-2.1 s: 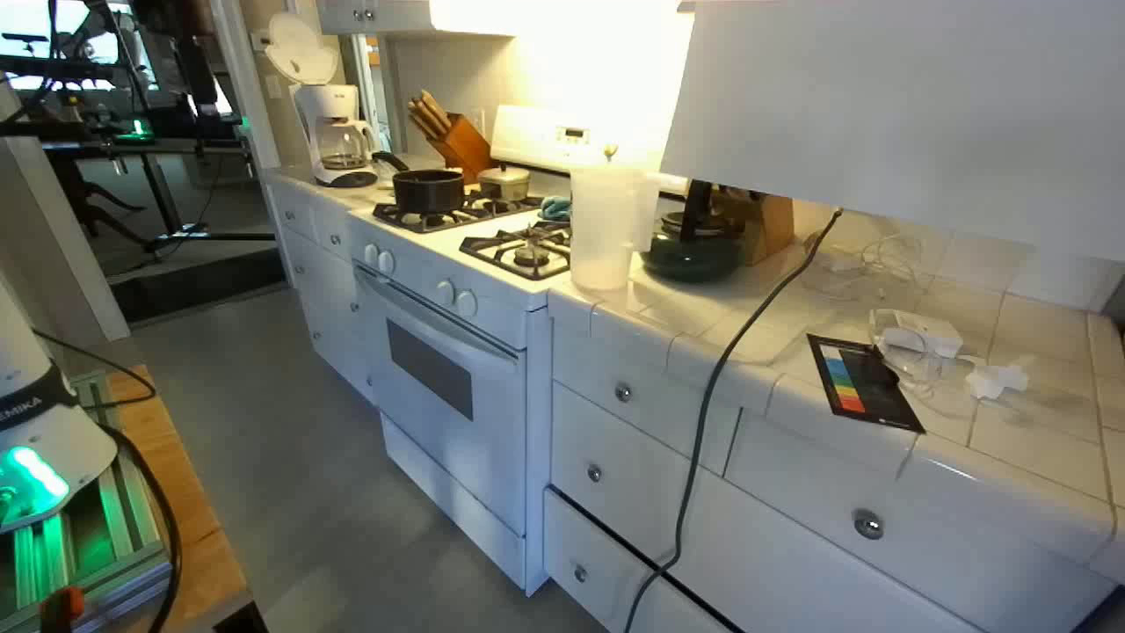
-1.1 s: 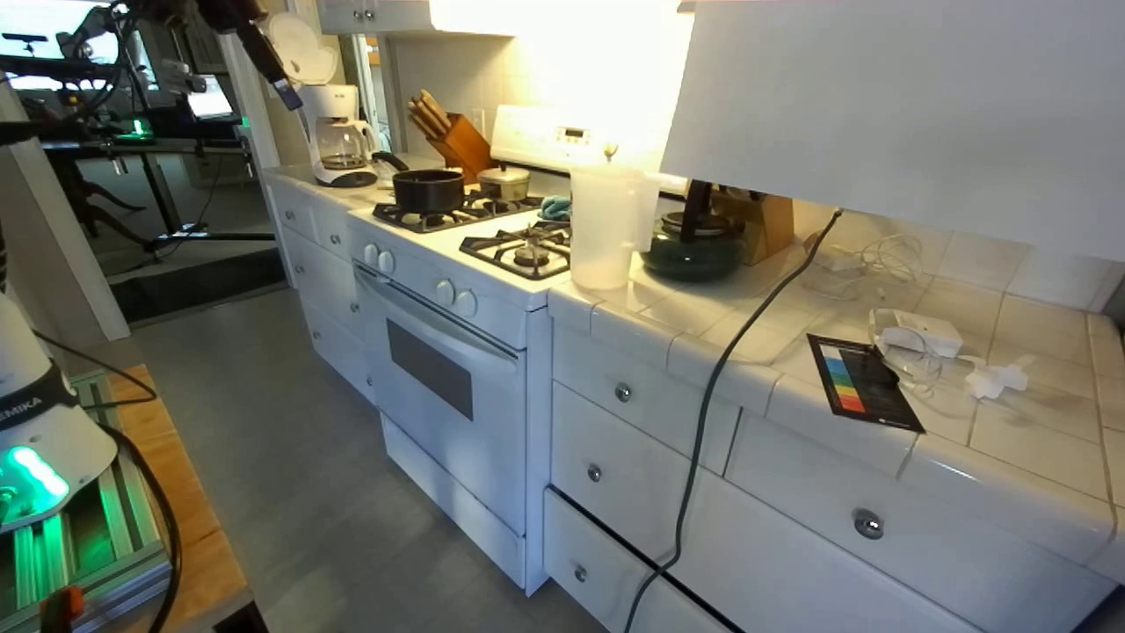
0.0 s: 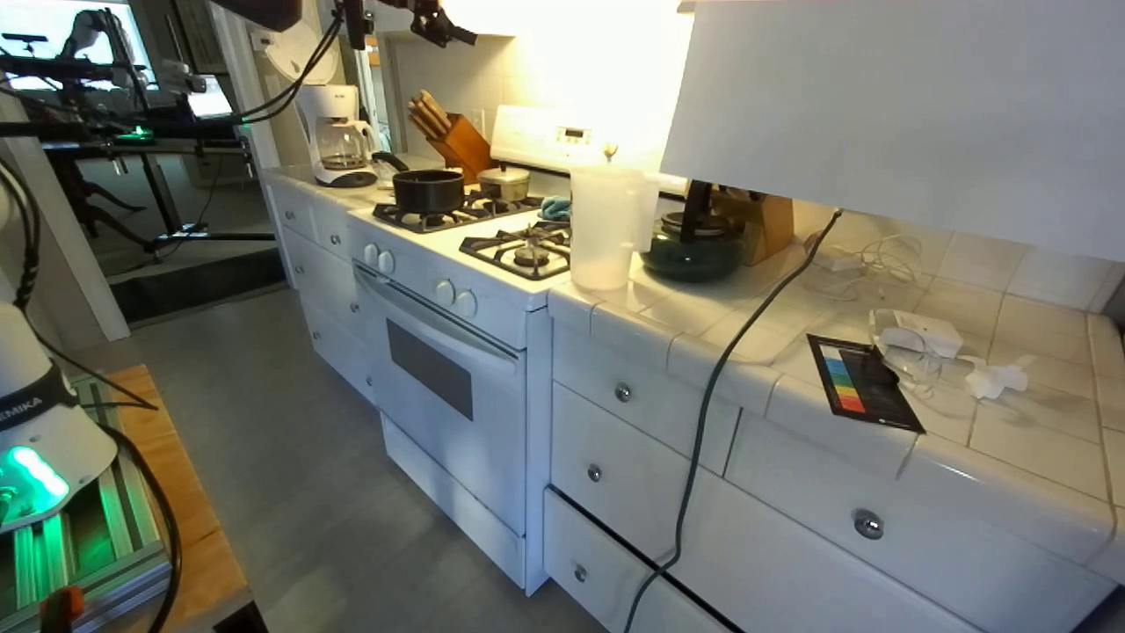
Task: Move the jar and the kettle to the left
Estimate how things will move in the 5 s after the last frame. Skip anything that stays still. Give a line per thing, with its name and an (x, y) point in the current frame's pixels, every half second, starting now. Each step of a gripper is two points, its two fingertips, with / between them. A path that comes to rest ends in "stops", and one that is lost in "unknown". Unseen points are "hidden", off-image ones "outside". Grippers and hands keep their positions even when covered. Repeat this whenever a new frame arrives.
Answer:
gripper: outside/(477, 36) outside/(486, 39) (491, 30)/(484, 78) (579, 27)/(566, 82) (617, 73)/(594, 117) (624, 78)/(600, 122) (630, 112)/(602, 149) (651, 120)/(621, 156) (654, 139)/(623, 169) (672, 148)/(641, 177) (664, 143)/(635, 172)

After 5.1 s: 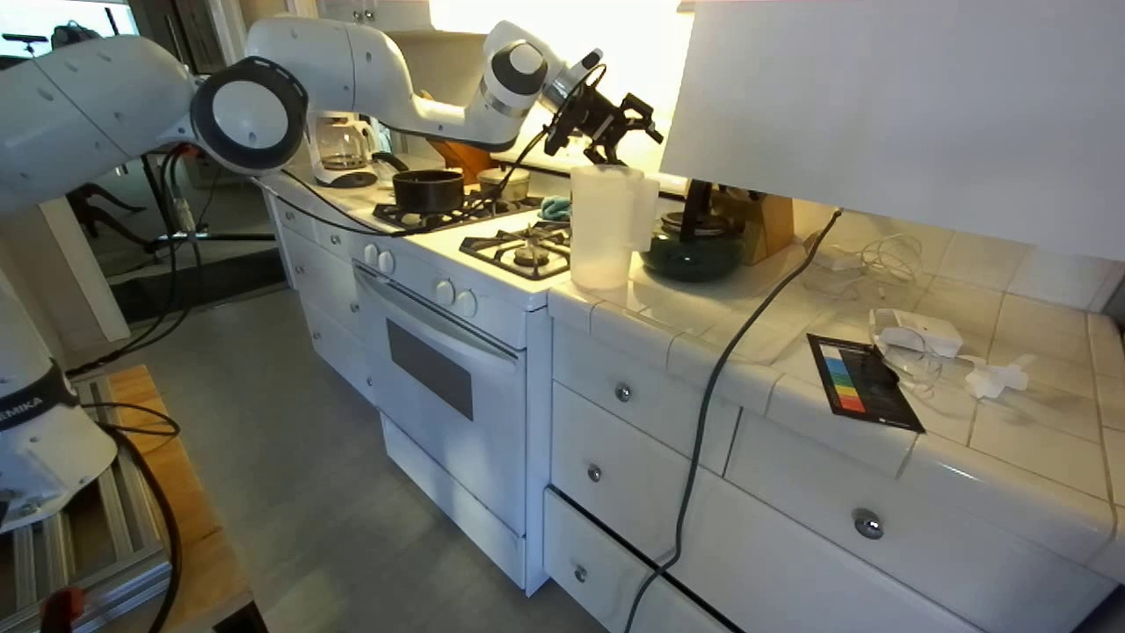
translucent plastic pitcher: (606, 227) (606, 227) (611, 227) (617, 228) (623, 232) stops
gripper: (660, 140)/(632, 172) (657, 142)/(629, 173) (663, 147)/(632, 176) (681, 160)/(650, 185) (696, 165)/(668, 188) (701, 165)/(675, 184) (700, 165)/(680, 174) (701, 167)/(689, 167) (696, 129)/(677, 129) (664, 104)/(643, 105) (643, 111)/(626, 115)

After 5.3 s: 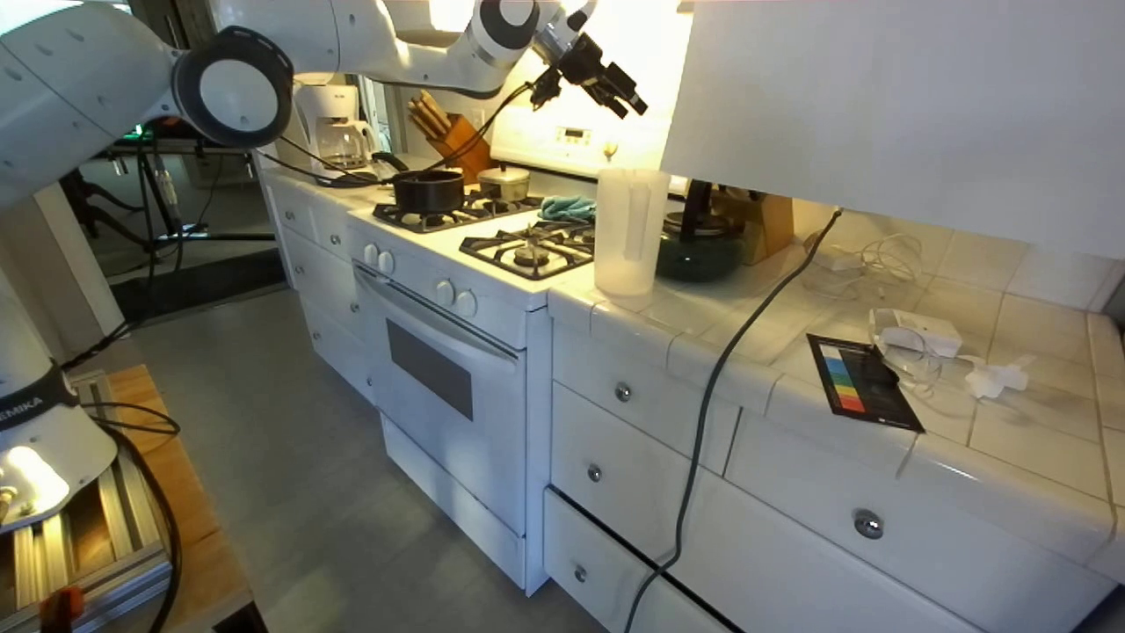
translucent plastic pitcher: (629, 232) (629, 232) (629, 232) (629, 232) (624, 232) (614, 220) (599, 179) (578, 137) (557, 135) (537, 152) (516, 170)
gripper: (644, 110)/(627, 114) (637, 127)/(624, 129) (626, 149)/(619, 149) (622, 175)/(621, 172) (620, 198)/(620, 196) (618, 185)/(618, 184) (590, 152)/(589, 152) (558, 110)/(556, 110) (535, 105)/(534, 105) (491, 115)/(490, 114) (496, 156)/(494, 155)

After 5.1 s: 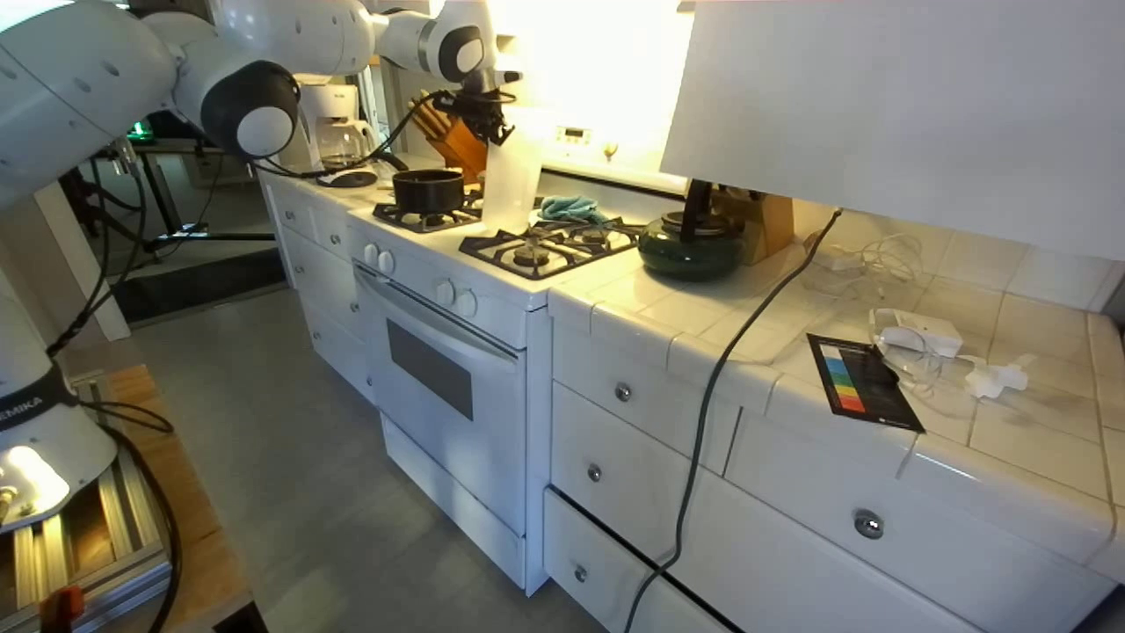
gripper: (496, 158)/(495, 158) (490, 160)/(488, 160) (485, 163)/(483, 163) (488, 165)/(483, 166) (506, 151)/(482, 155) (528, 114)/(495, 115) (588, 113)/(558, 109) (649, 167)/(627, 155) (685, 235)/(675, 216) (674, 209)/(661, 209) (661, 205)/(649, 207)

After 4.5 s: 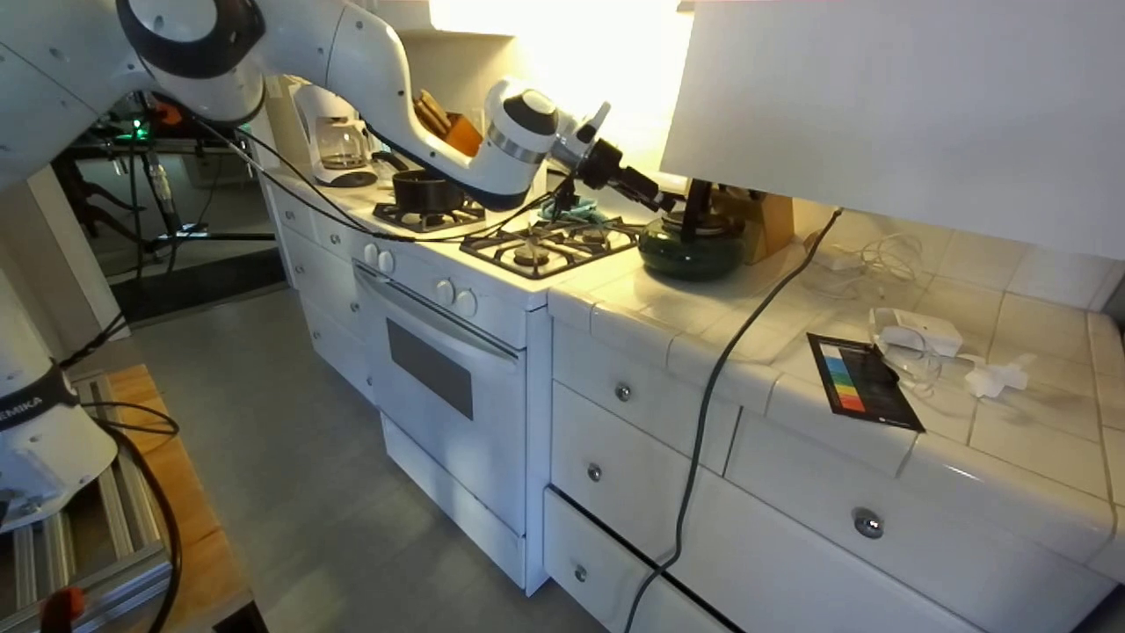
dark green kettle: (691, 241) (691, 241) (691, 241) (691, 241) (691, 241) (691, 241) (691, 241) (682, 236) (667, 223) (650, 207) (635, 189)
gripper: (671, 207)/(658, 207) (662, 205)/(650, 207) (696, 184)/(676, 194) (701, 197)/(678, 207) (718, 189)/(694, 200) (712, 199)/(699, 204) (710, 202)/(703, 205) (703, 199)/(696, 202) (681, 190)/(674, 193) (668, 174)/(662, 177) (658, 141)/(653, 145)

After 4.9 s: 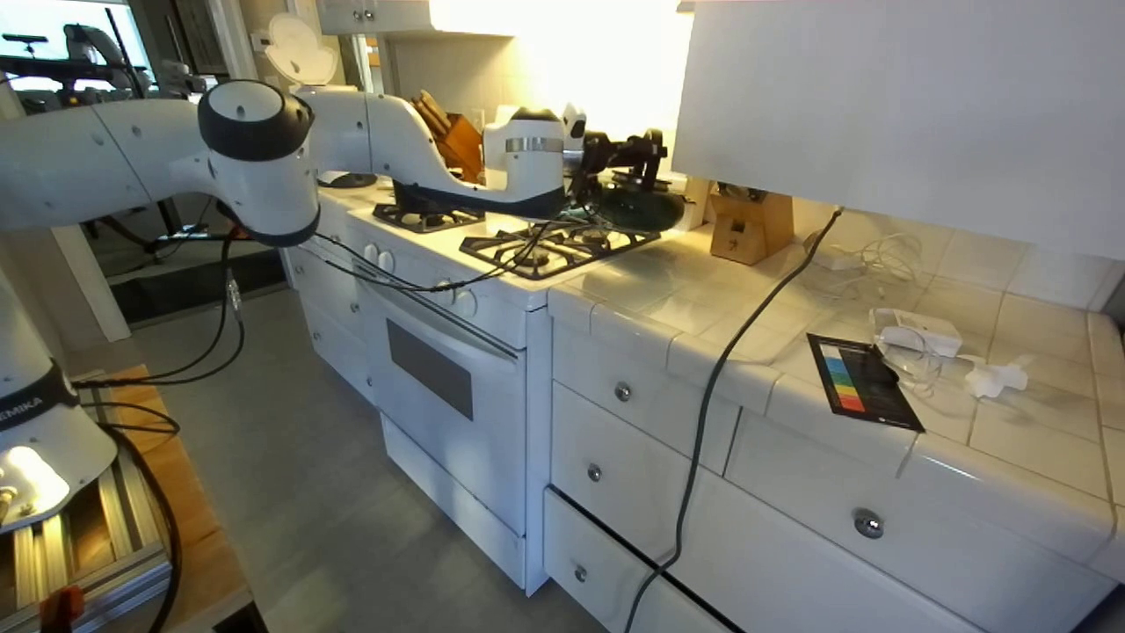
dark green kettle: (638, 195) (624, 183) (611, 189) (601, 191) (597, 198) (592, 201) stops
gripper: (662, 152)/(656, 155) (646, 140)/(640, 144) (632, 150)/(627, 153) (622, 153)/(616, 156) (620, 162)/(614, 165) (613, 159)/(607, 162) (610, 161)/(605, 163) (615, 153)/(603, 157) (621, 162)/(599, 160) (610, 162)/(586, 153) (620, 117)/(596, 111)

